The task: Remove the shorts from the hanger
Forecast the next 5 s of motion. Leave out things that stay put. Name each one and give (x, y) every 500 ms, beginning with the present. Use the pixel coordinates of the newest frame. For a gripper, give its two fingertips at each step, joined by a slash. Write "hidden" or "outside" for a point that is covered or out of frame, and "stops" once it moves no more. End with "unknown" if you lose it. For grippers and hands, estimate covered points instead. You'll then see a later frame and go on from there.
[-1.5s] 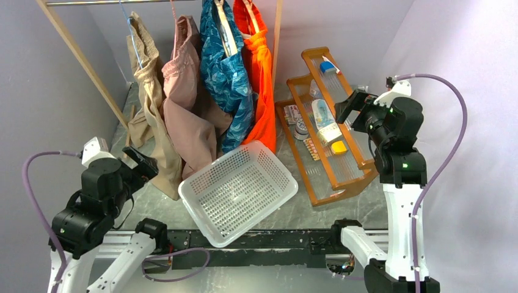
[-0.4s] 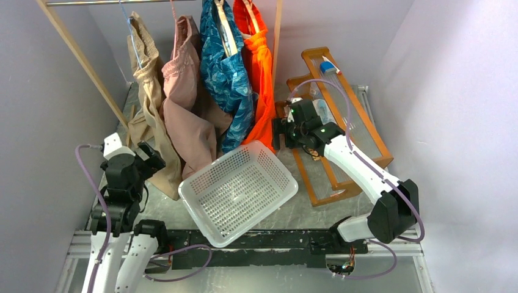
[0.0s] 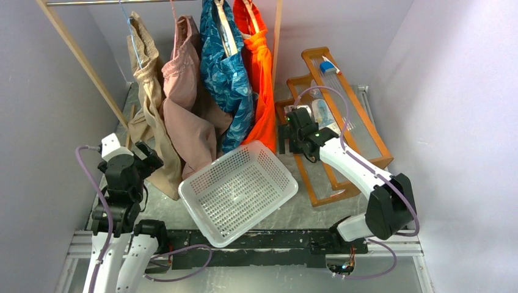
tan shorts: (154, 113) (154, 113) (154, 113) (154, 113) (155, 113) (159, 113) (170, 113) stops
light blue wire hanger: (134, 36) (134, 36) (134, 36) (134, 36) (134, 36) (146, 35) (160, 34) stops
tiered wooden shelf with small items: (332, 132) (336, 131) (341, 130) (344, 129) (346, 128) (352, 126) (359, 125) stops
wooden clothes rack: (168, 74) (168, 74) (168, 74) (169, 74) (169, 74) (179, 74) (192, 73) stops
robot's right gripper: (283, 148)/(306, 147) (290, 144)/(313, 144) (280, 131)/(299, 131) (269, 132)/(285, 130) (270, 129)/(286, 128) (282, 126)/(298, 126) (288, 124)/(307, 125) (294, 124)/(308, 125) (303, 125)/(318, 127) (305, 125)/(321, 127) (300, 137)/(315, 140)

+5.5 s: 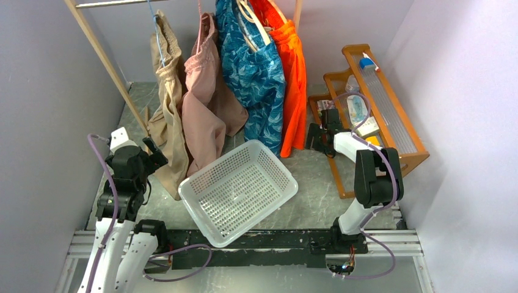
light blue wire hanger: (158, 34) (158, 34) (158, 34) (158, 34) (158, 34) (158, 34) (158, 33) (157, 31) (157, 26) (157, 22) (157, 22)
white plastic basket: (238, 193) (238, 193) (238, 193) (238, 193) (238, 193) (238, 193) (238, 193) (238, 193) (238, 193) (238, 193) (248, 187)
wooden clothes rack: (192, 73) (192, 73) (192, 73) (192, 73) (192, 73) (192, 73) (192, 71) (192, 70) (194, 66) stops
robot's left gripper: (136, 162)/(159, 150) (136, 162)/(160, 150) (136, 162)/(160, 150) (136, 162)/(160, 150) (136, 162)/(159, 150) (137, 162)/(160, 150) (147, 164)/(165, 150) (147, 162)/(163, 146) (144, 150)/(159, 136) (150, 143)/(164, 130) (134, 146)/(149, 130)
robot's right gripper: (308, 148)/(324, 151) (309, 147)/(324, 151) (302, 124)/(317, 128) (303, 121)/(318, 124) (302, 115)/(320, 120) (306, 146)/(324, 153) (304, 148)/(323, 155) (304, 149)/(323, 154) (303, 149)/(322, 154) (292, 160)/(309, 162) (288, 167)/(305, 169)

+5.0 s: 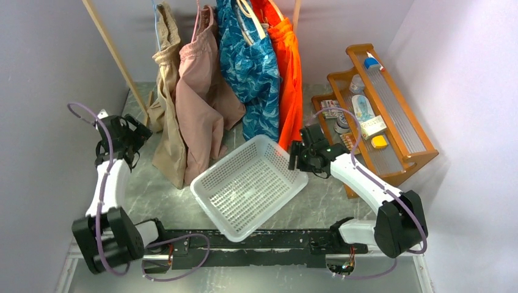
white plastic basket: (249, 187) (261, 184) (269, 181) (269, 179) (282, 176) (305, 174) (315, 165) stops
robot's left gripper: (134, 147)/(149, 130) (162, 154)/(179, 145) (199, 153)/(213, 159) (220, 163)/(239, 170) (254, 189)/(269, 198) (278, 182)/(293, 183) (281, 173)/(298, 174) (287, 178)/(302, 180) (255, 172)/(274, 175) (185, 149)/(211, 144) (123, 125)/(152, 114)
robot's right gripper: (290, 167)/(307, 169) (327, 150)/(346, 161) (308, 179)/(325, 193) (301, 174)/(317, 189) (308, 141)/(327, 153) (321, 135)/(344, 144) (320, 123)/(343, 130) (323, 117)/(347, 124) (316, 122)/(339, 130) (301, 142)/(318, 147) (301, 142)/(319, 146)

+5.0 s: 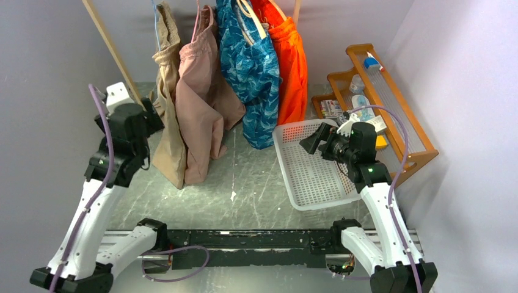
tan shorts: (168, 104) (168, 104) (168, 104) (168, 100) (169, 86) (162, 89) (152, 110) (162, 140) (163, 151) (160, 155) (176, 167)
light blue wire hanger: (157, 22) (157, 22) (157, 22) (158, 21) (151, 17) (133, 36) (111, 74) (132, 112) (136, 121) (131, 124) (157, 131)
robot's left gripper: (123, 125)/(152, 115) (126, 76)/(155, 70) (155, 75)/(174, 72) (163, 71)/(173, 70) (163, 68)/(164, 68) (150, 69)/(152, 69) (140, 118)/(141, 117) (157, 161)/(158, 160) (154, 171)/(155, 171) (151, 178)/(152, 178) (170, 187)/(171, 187)
robot's right gripper: (301, 142)/(319, 146) (302, 143)/(321, 148) (301, 146)/(320, 152) (301, 149)/(320, 154) (301, 149)/(320, 154) (301, 149)/(320, 154) (296, 148)/(313, 153) (279, 164)/(289, 167) (215, 183)/(228, 178) (184, 131)/(200, 127) (195, 135)/(213, 128)

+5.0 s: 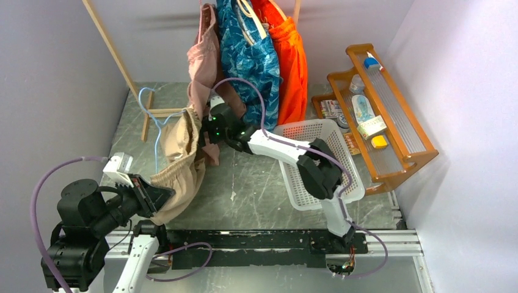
tan shorts: (177, 168) (182, 172) (188, 176) (200, 178) (206, 180) (206, 182) (207, 183) (208, 183) (207, 181) stops
light blue wire hanger: (159, 131) (161, 135) (163, 139) (187, 136) (204, 132) (213, 126) (218, 127) (221, 131) (223, 132) stops
robot's left gripper: (174, 189)/(175, 189) (175, 194)/(176, 195) (171, 204)/(172, 204) (185, 191)/(186, 192) (195, 183)/(196, 183) (199, 175)/(200, 176) (200, 176)/(200, 177) (201, 176)/(201, 177) (189, 156)/(202, 164) (180, 120)/(198, 128) (216, 124)/(227, 135)
robot's right gripper: (196, 138)/(215, 131) (219, 137)/(238, 131) (218, 141)/(238, 135) (248, 144)/(271, 139) (263, 145)/(283, 133) (237, 126)/(254, 107) (231, 130)/(241, 112) (240, 121)/(240, 121) (247, 137)/(247, 137) stops

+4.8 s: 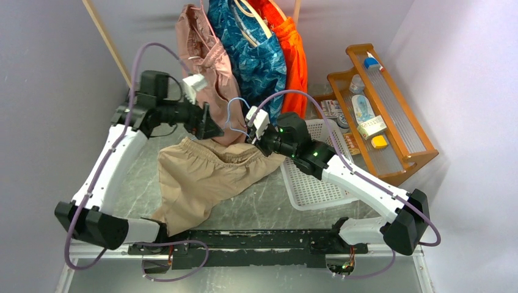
light blue wire hanger: (227, 130) (225, 129) (223, 132) (220, 132) (219, 133) (219, 135) (220, 137) (225, 140) (230, 140) (230, 141) (230, 147)
robot's left gripper: (213, 122)/(224, 133) (219, 127)/(223, 132) (218, 139)/(219, 139) (214, 136)/(214, 136) (212, 136)/(213, 137) (211, 140)/(212, 140) (210, 143)/(210, 143) (209, 150)/(209, 151) (208, 150)/(208, 151) (209, 148)/(209, 149) (213, 151)/(214, 152)
robot's right gripper: (248, 139)/(249, 138) (245, 138)/(246, 138) (246, 139)/(254, 131) (247, 130)/(264, 126) (247, 136)/(261, 136) (245, 136)/(251, 136) (256, 131)/(257, 131) (273, 128)/(273, 128) (272, 141)/(273, 141) (267, 158)/(274, 158) (248, 148)/(254, 138)

